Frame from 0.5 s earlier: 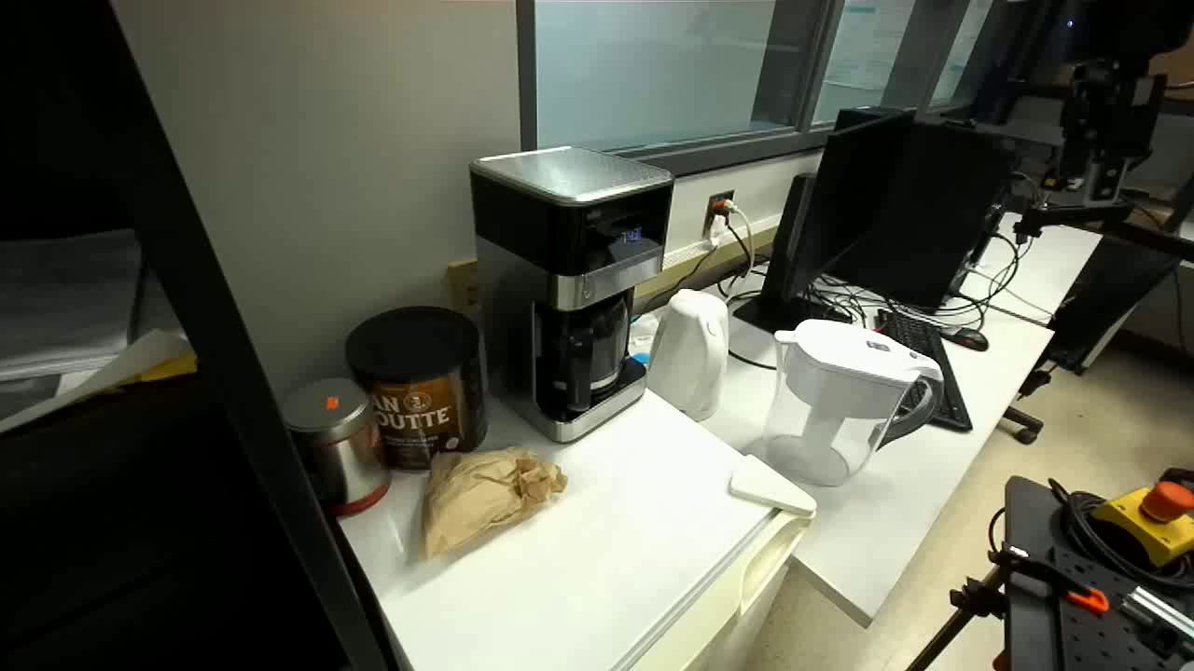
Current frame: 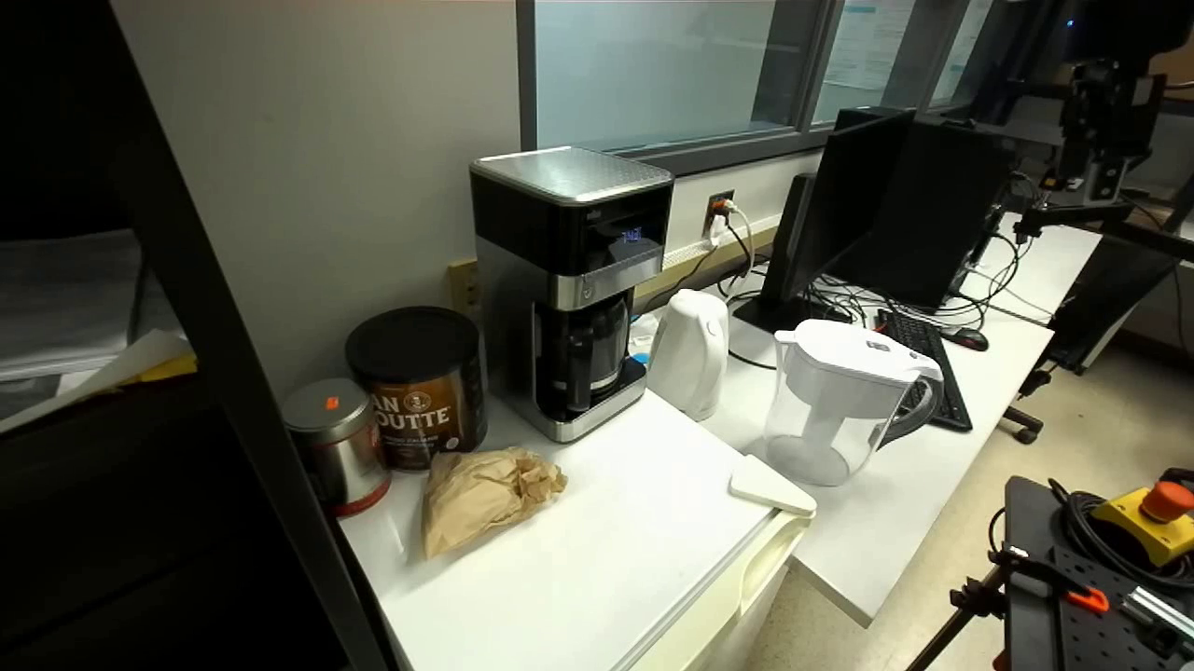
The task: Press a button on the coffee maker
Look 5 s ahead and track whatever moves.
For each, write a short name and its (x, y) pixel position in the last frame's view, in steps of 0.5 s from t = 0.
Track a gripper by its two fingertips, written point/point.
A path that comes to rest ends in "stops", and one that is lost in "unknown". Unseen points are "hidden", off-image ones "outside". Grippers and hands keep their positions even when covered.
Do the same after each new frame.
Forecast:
gripper: (1073, 177)/(1095, 204) (1061, 183)/(1084, 211) (992, 199)/(1015, 234) (898, 223)/(907, 240) (800, 258)/(801, 258) (716, 278)/(716, 279) (676, 293)/(676, 294) (646, 300)/(647, 301) (616, 307)/(617, 308) (595, 302)/(595, 303) (591, 305)/(591, 306)

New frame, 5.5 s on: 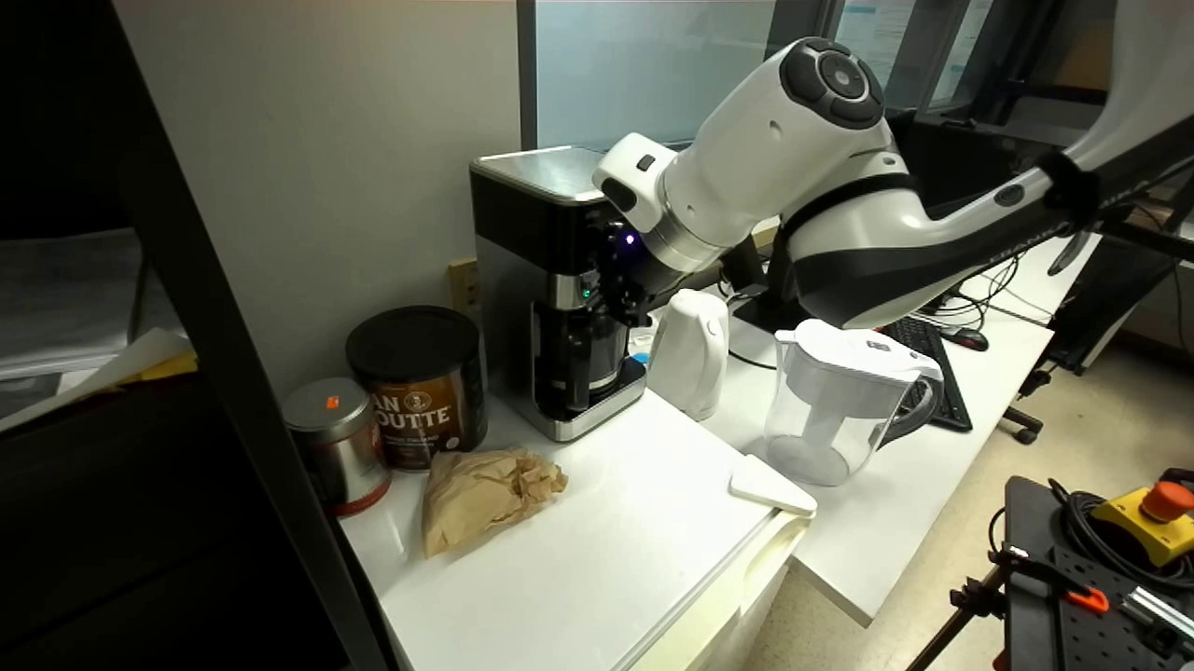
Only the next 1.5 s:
gripper: (592, 306)/(592, 307) (619, 315)/(620, 316) (661, 314)/(661, 315) (692, 314)/(692, 315)

